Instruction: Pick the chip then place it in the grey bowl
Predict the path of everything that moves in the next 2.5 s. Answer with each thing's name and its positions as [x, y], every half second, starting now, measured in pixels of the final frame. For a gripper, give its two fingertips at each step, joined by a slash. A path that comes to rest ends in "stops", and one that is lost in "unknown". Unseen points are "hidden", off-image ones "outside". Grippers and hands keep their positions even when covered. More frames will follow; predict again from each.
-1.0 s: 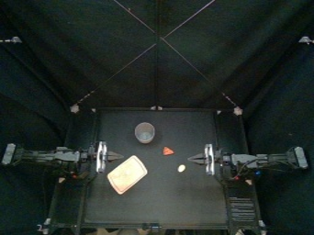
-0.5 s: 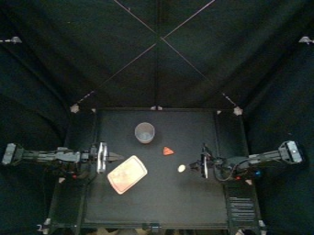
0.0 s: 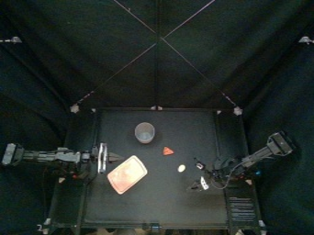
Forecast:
right gripper: [186, 188]/[187, 189] [182, 172]/[182, 173] [180, 169]/[180, 171] [178, 170]/[179, 172] [179, 171]/[180, 173] [182, 170]/[185, 174]

